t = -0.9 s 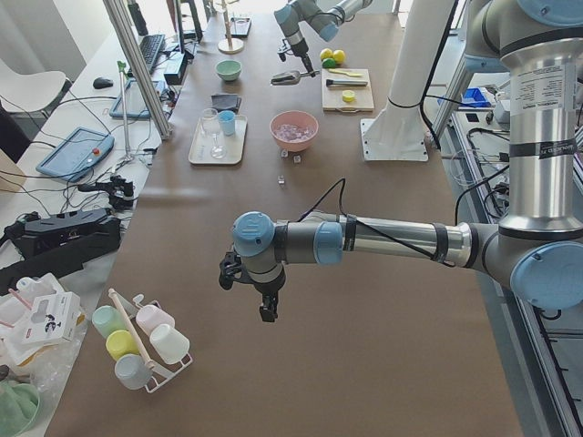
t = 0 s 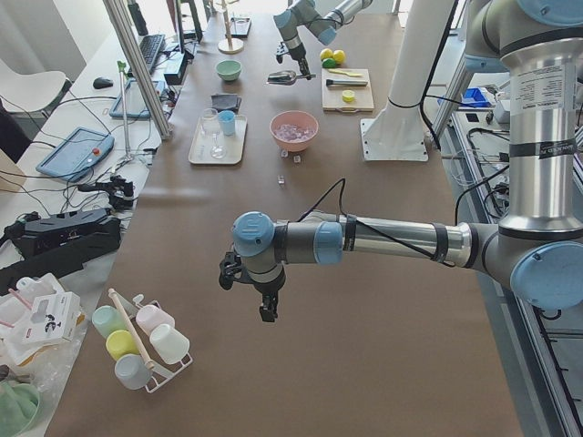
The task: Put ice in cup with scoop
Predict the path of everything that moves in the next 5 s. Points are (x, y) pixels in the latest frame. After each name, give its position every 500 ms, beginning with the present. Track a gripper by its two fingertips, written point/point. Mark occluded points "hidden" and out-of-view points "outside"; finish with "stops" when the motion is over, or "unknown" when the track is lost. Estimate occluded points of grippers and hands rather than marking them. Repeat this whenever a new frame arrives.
robot's left gripper: (273, 315)/(279, 283) (273, 315)/(279, 283) (273, 315)/(279, 283) (274, 316)/(279, 284) (274, 316)/(279, 284) (274, 316)/(279, 284) (274, 317)/(279, 285) (276, 318)/(280, 286) (278, 327)/(281, 293) (281, 334)/(282, 299) (281, 335)/(282, 301)
robot's right gripper: (314, 79)/(314, 76) (310, 82)/(310, 80) (308, 85)/(308, 83) (308, 86)/(308, 83) (307, 87)/(307, 79) (306, 83)/(305, 74) (301, 72)/(300, 63) (300, 51)/(298, 43) (302, 23)/(300, 14) (306, 8)/(306, 0) (304, 4)/outside

